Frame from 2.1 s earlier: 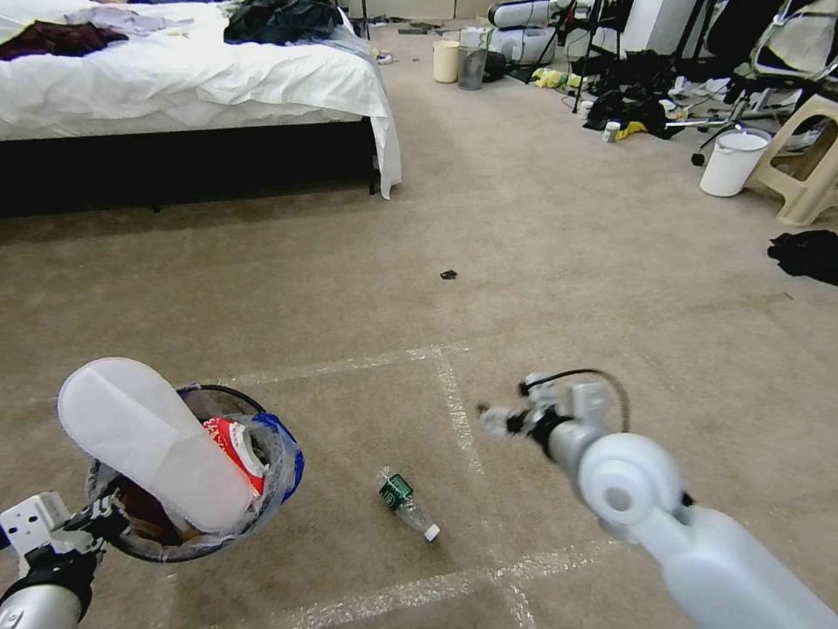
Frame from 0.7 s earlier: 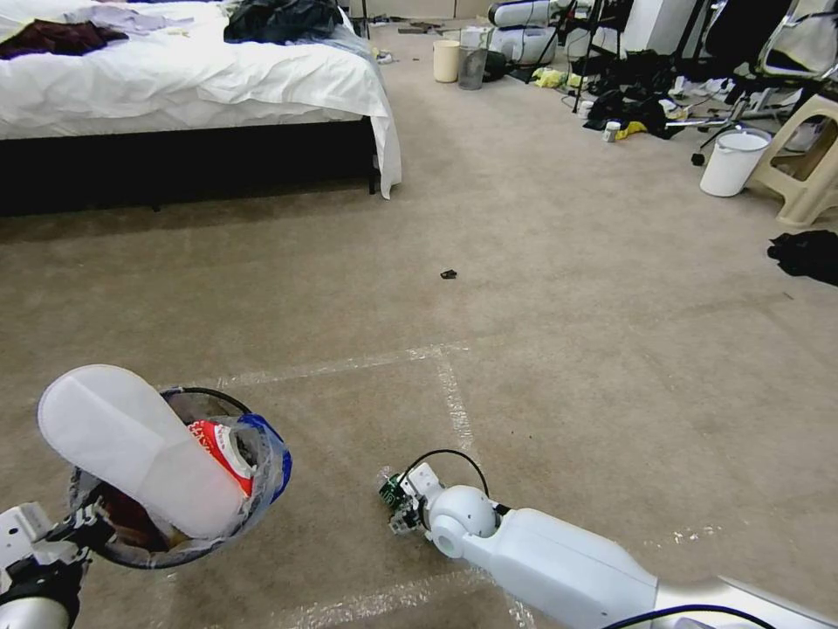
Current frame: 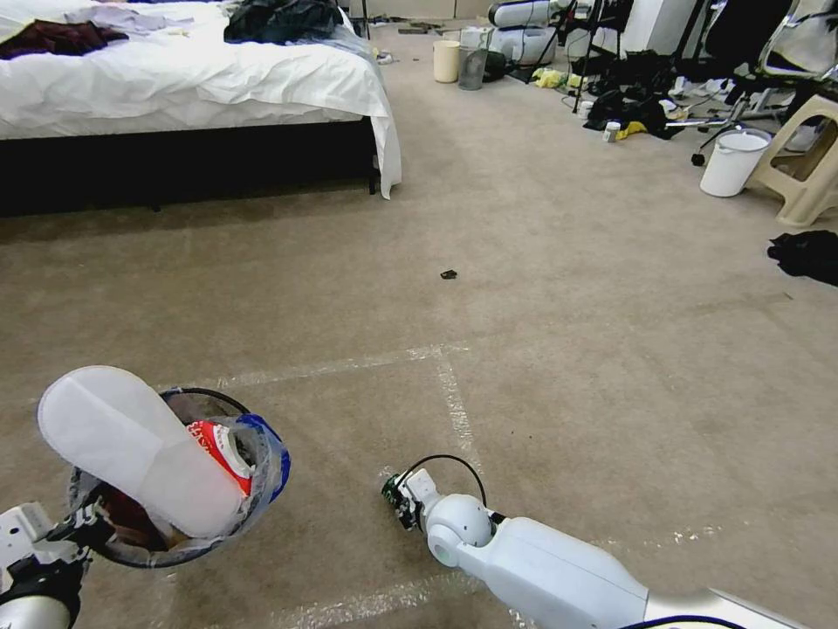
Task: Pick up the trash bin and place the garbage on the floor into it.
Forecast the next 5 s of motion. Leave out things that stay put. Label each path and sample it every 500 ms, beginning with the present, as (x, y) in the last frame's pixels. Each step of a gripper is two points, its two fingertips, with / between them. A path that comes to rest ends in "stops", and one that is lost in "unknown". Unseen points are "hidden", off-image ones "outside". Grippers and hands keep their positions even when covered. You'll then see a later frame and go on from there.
plastic bottle with green label: (406, 501) (390, 397) (261, 393) (131, 389) (155, 427) (168, 439) (200, 452) (212, 448) (213, 449) (214, 449) (222, 448)
red trash bin with liner: (178, 478) (181, 478) (181, 476) (181, 474) (181, 474) (181, 474) (182, 474) (183, 474) (184, 474) (186, 474) (195, 470)
white slipper: (140, 451) (143, 451) (143, 451) (144, 451) (157, 440) (159, 438) (158, 445) (159, 446) (159, 446) (161, 445) (170, 441)
red soda can: (221, 457) (224, 457) (226, 457) (228, 457) (231, 456) (231, 457) (229, 459) (231, 460) (232, 461) (234, 461) (241, 460)
robot's left gripper: (100, 490)/(101, 489) (103, 489)/(104, 488) (107, 487)/(108, 486) (104, 484)/(105, 484) (102, 485)/(103, 484) (103, 485)/(104, 485) (105, 485)/(106, 484) (106, 486)/(107, 485) (105, 485)/(106, 485) (107, 483)/(108, 482) (120, 476)/(121, 476)
robot's right gripper: (414, 492)/(402, 501) (391, 391)/(385, 394) (235, 287)/(226, 292) (149, 412)/(140, 419) (177, 442)/(169, 449) (184, 431)/(160, 454) (207, 411)/(150, 465) (208, 393)/(145, 449) (226, 341)/(161, 388) (460, 163)/(401, 166) (712, 176)/(641, 165)

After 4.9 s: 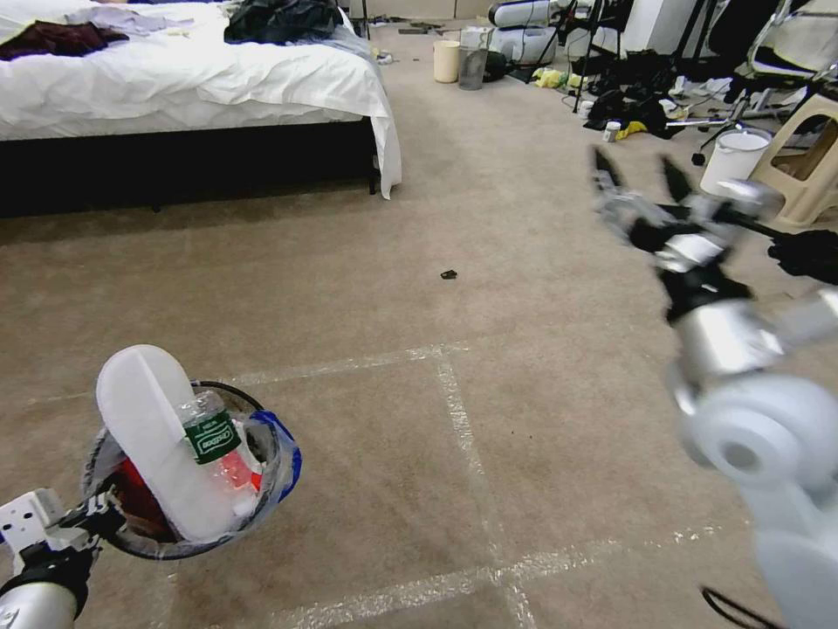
plastic bottle with green label: (219, 448) (234, 447) (234, 459) (233, 472) (236, 476) (230, 480) (224, 485) stops
red trash bin with liner: (191, 470) (208, 468) (214, 487) (220, 506) (223, 507) (218, 510) (212, 512) stops
white slipper: (166, 442) (185, 439) (191, 457) (198, 474) (200, 477) (192, 480) (184, 482) stops
red soda can: (238, 460) (250, 461) (251, 474) (253, 487) (255, 489) (250, 492) (245, 495) stops
robot's left gripper: (115, 478)/(116, 477) (139, 466)/(139, 465) (152, 484)/(152, 484) (157, 504)/(158, 503) (160, 507)/(161, 506) (136, 509)/(166, 493) (91, 505)/(157, 480) (34, 458)/(115, 435) (48, 400)/(140, 388) (41, 390)/(139, 376) (43, 392)/(139, 376)
robot's right gripper: (679, 161)/(612, 150) (752, 242)/(671, 231) (774, 257)/(689, 244) (773, 260)/(687, 248) (770, 255)/(683, 245) (765, 252)/(679, 243) (756, 249)/(672, 240) (759, 246)/(673, 237) (784, 271)/(691, 260) (749, 336)/(666, 320) (725, 344)/(645, 330)

